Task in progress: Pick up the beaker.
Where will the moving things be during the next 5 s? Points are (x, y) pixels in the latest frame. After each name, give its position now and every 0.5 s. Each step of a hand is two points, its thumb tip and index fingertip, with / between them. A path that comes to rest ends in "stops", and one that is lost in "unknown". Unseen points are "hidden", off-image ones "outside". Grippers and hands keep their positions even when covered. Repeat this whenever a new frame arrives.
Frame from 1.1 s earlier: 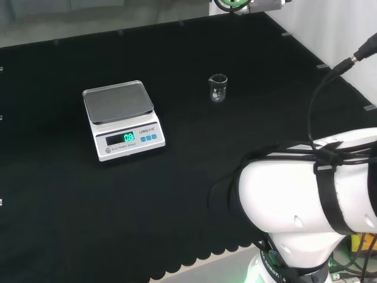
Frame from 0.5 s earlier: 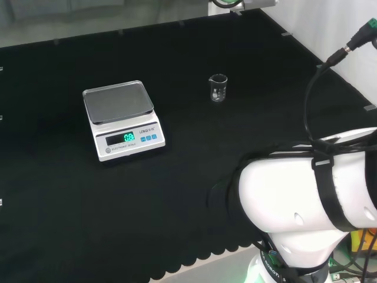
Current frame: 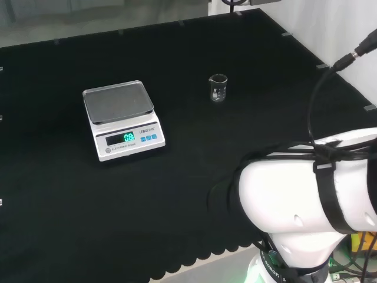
white robot hand: outside outside (167, 15)/(207, 18) (178, 26)/(216, 26) (189, 36)/(225, 35) (194, 48)/(229, 48) (195, 62)/(229, 63) (190, 82)/(223, 78) (193, 79)/(224, 73) (200, 79)/(229, 71) (201, 86)/(228, 75)

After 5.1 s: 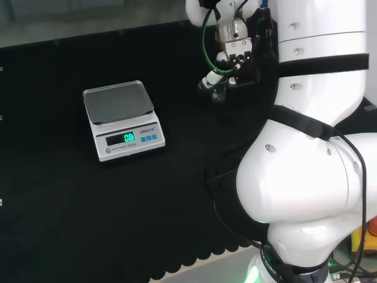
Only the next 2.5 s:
small glass beaker: (218, 88) (219, 90) (217, 89) (216, 88) (211, 84) (204, 77)
white robot hand: (201, 87)/(227, 75) (209, 99)/(223, 81) (210, 97)/(221, 80) (211, 94)/(219, 78) (206, 89)/(213, 73) (199, 81)/(207, 65)

